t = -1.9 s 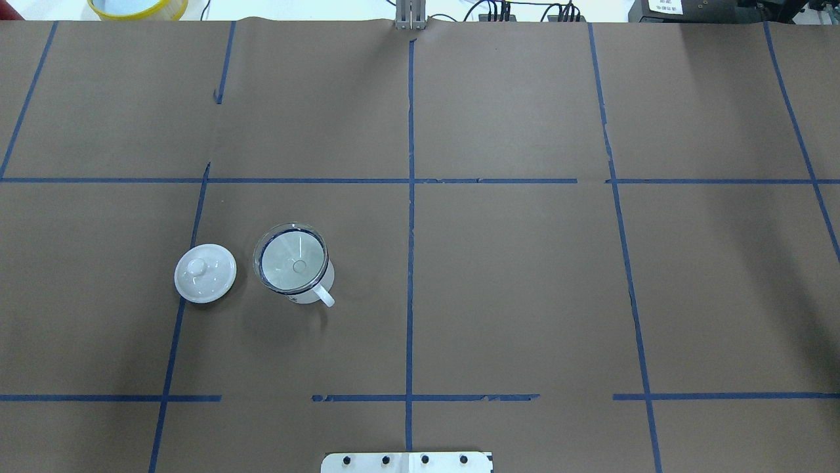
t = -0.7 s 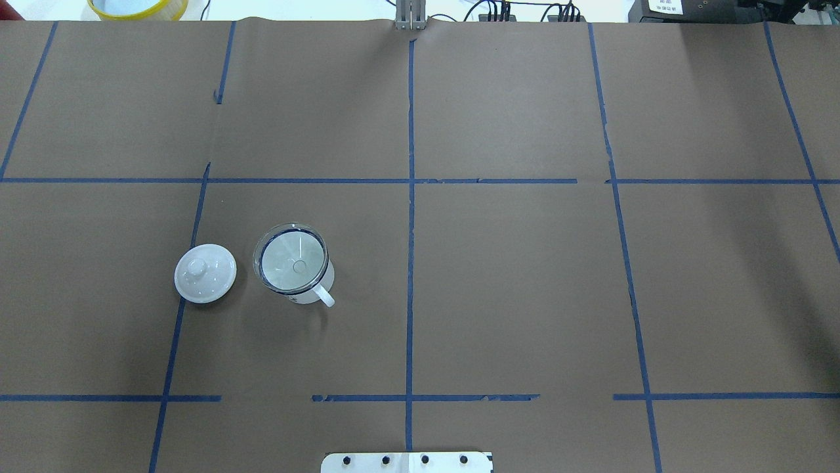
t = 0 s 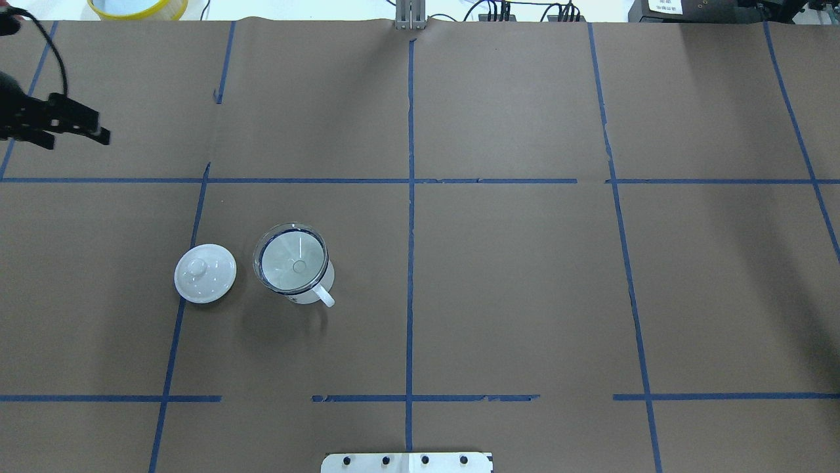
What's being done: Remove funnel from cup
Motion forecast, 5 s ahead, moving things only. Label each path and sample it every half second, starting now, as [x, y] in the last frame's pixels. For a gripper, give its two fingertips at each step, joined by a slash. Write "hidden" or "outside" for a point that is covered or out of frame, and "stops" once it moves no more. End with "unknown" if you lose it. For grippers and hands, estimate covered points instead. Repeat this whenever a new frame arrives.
clear glass funnel: [291, 260] [291, 260] [291, 260] [291, 260] [286, 260] [277, 252] [261, 163] [275, 87] [268, 86] stops
robot's left gripper: [54, 144]/[106, 141] [228, 183]/[281, 169] [287, 240]/[338, 226] [307, 249]/[337, 241] [321, 250]/[323, 249] [310, 241]/[312, 240] [294, 135]/[296, 134] [289, 50]/[290, 48] [268, 43]/[268, 41] [269, 64]/[270, 61] [268, 70]/[280, 45]

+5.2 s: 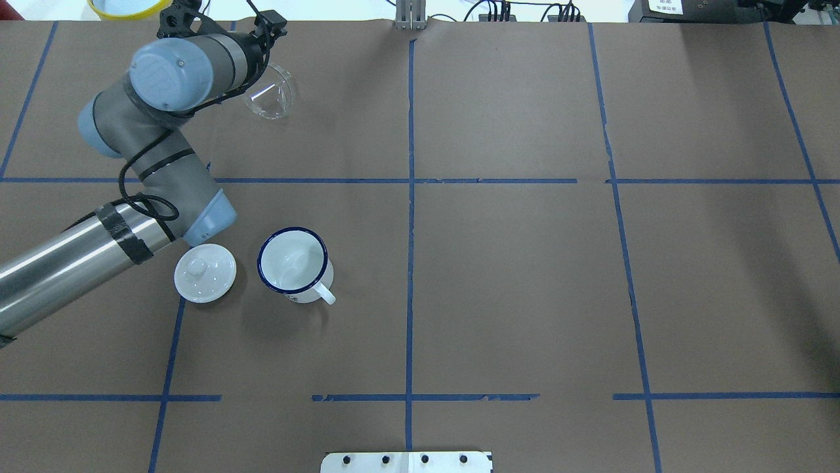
robot's left gripper: [257, 69]/[280, 34] [170, 112]/[220, 93] [103, 188]/[159, 183] [147, 252]/[198, 244] [169, 278]/[218, 270] [176, 281]/[219, 274] [183, 278]/[226, 271] [177, 265]/[219, 259] stops

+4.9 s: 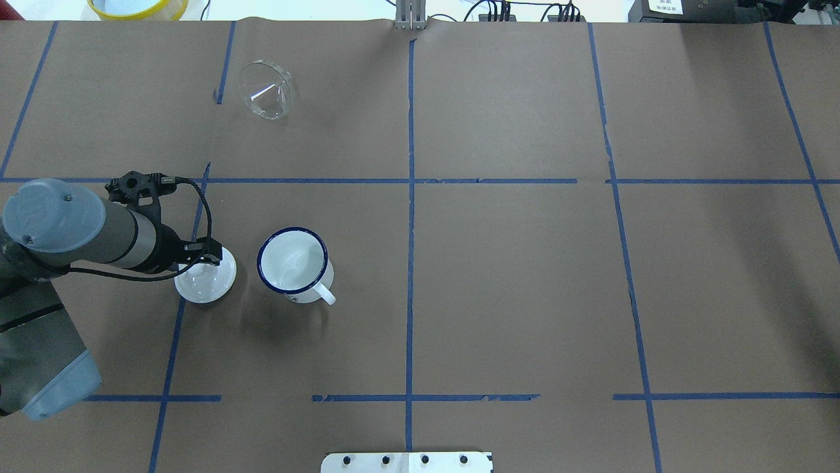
white lid with knob: [205, 273] [205, 273] [200, 269] [206, 255] [253, 237] [266, 245] [279, 254] [287, 259] stops
robot's left gripper: [177, 265]/[216, 260] [190, 264]/[209, 262] [185, 262]/[204, 259] [186, 243]/[208, 240] [245, 222]/[267, 217] [269, 240]/[290, 234] [269, 246]/[290, 241] [271, 251]/[292, 245] stops

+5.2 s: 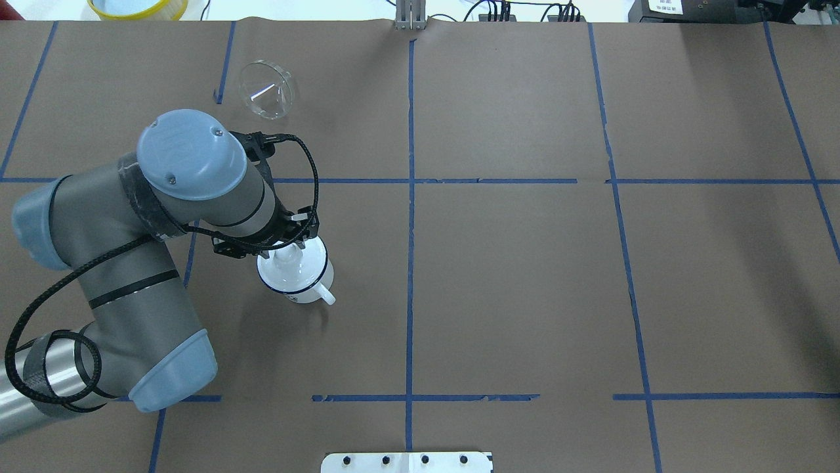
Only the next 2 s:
robot's left gripper: [261, 251]/[302, 240] [174, 207]/[232, 204] outside/[25, 176] outside outside

